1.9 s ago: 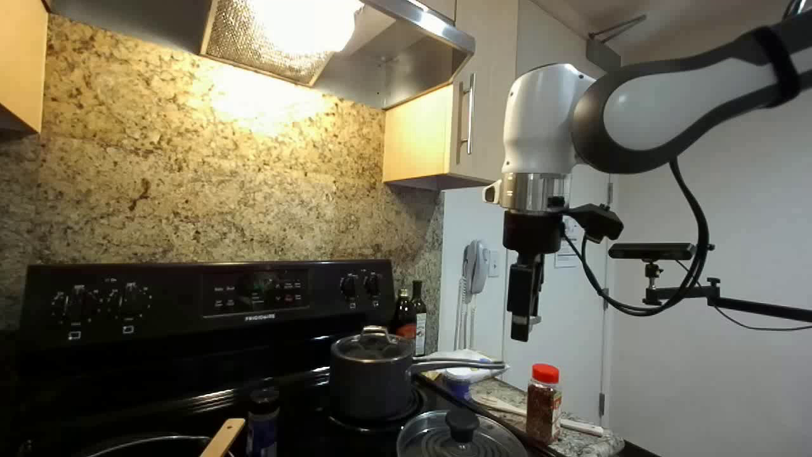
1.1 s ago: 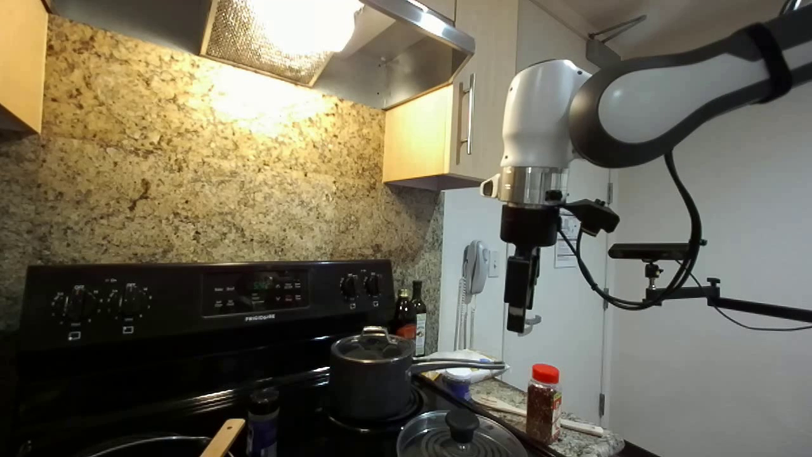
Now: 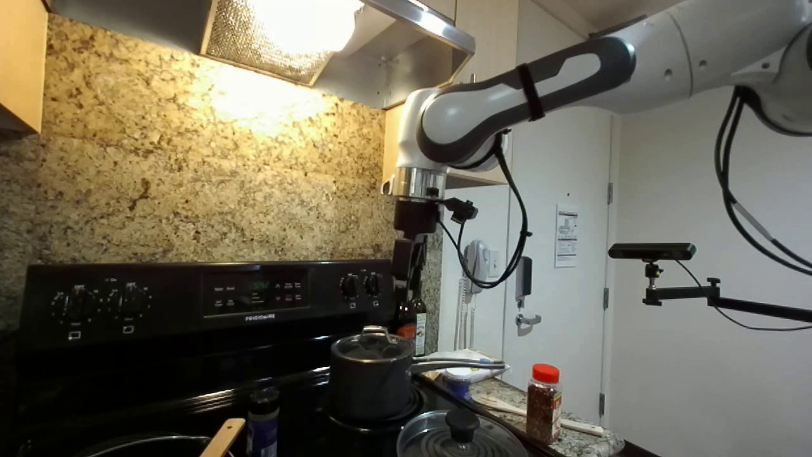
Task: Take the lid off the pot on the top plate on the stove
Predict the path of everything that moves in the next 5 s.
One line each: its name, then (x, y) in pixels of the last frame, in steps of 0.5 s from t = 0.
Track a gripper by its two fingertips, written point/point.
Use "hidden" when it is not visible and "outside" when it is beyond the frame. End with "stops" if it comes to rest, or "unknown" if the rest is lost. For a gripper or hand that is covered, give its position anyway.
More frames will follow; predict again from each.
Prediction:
glass pot lid with metal handle: (372, 345) (372, 345) (372, 345) (372, 345) (372, 345) (372, 345) (372, 345) (374, 344) (382, 339) (392, 336) (391, 366)
gripper: (414, 290)/(401, 302) (410, 304)/(398, 316) (404, 308)/(393, 321) (392, 300)/(381, 313) (383, 309)/(373, 322) (379, 325)/(370, 337) (375, 331)/(370, 337) (371, 333)/(369, 335) (372, 314)/(370, 317) (387, 318)/(388, 322) (384, 351)/(387, 357)

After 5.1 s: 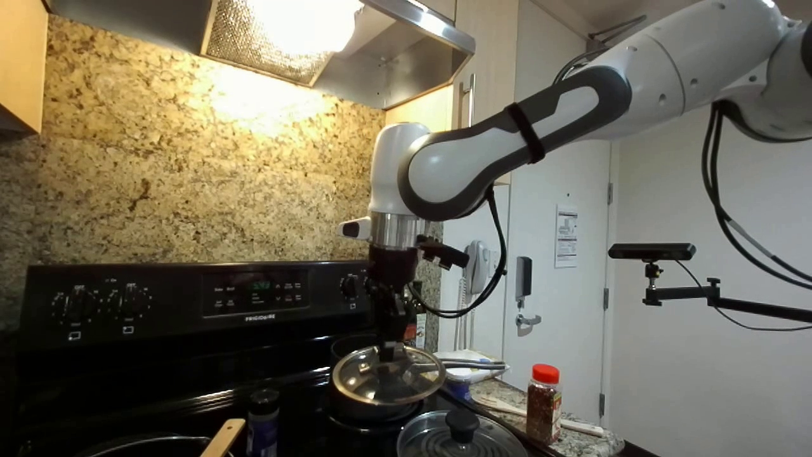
glass pot lid with metal handle: (388, 374) (376, 384) (347, 425) (326, 454) hidden hidden hidden hidden hidden hidden hidden
gripper: (383, 354)/(386, 359) (373, 362)/(377, 367) (330, 406)/(334, 412) outside outside outside outside (319, 423)/outside (361, 382)/(375, 419) (440, 347)/(449, 378) (490, 313)/(504, 330)

